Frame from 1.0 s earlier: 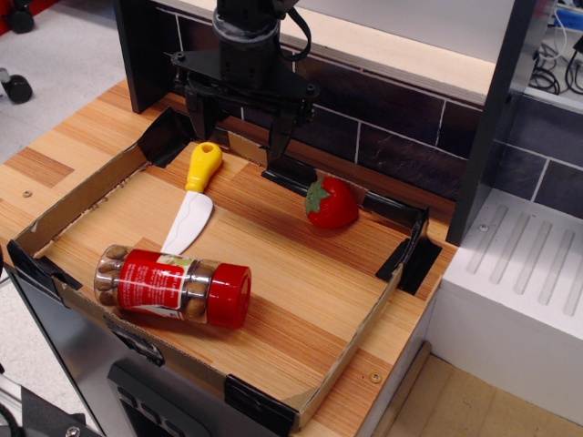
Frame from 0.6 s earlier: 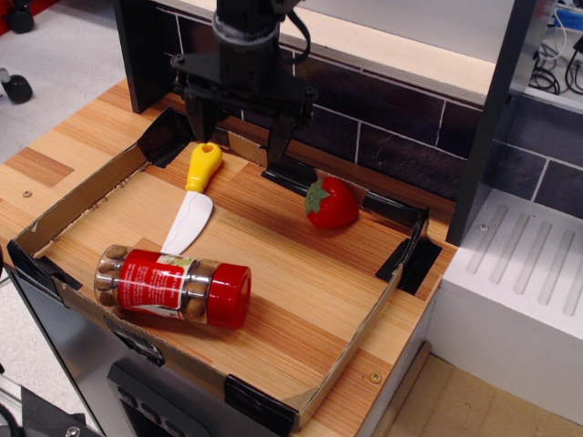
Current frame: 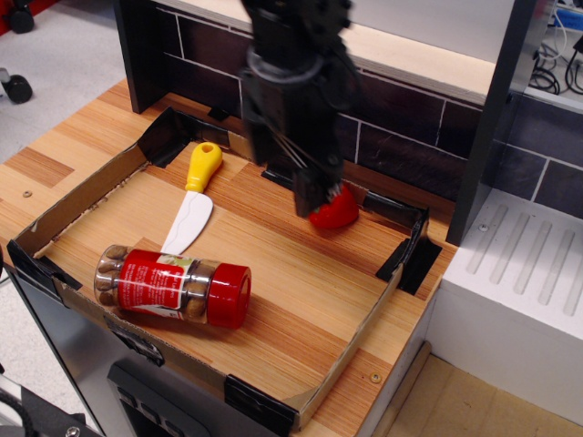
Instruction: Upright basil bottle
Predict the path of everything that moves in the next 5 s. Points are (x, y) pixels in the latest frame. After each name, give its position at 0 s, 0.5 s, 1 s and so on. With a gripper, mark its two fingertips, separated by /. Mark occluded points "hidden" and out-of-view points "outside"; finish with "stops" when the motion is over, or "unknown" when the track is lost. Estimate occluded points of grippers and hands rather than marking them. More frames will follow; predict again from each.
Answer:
red-capped basil bottle: (173, 287) (173, 287) (173, 287) (173, 287) (173, 287) (171, 290) (182, 288) (216, 274) (256, 252) (250, 247) (229, 244)
black robot gripper: (262, 164)/(307, 215) (270, 206)/(268, 276) (255, 239)/(233, 314) (258, 252)/(237, 327) (258, 269)/(238, 341) (255, 285)/(237, 353) (261, 277)/(247, 340) (282, 240)/(271, 302) (306, 199)/(291, 267) (303, 187)/(287, 251) (296, 147)/(285, 211)

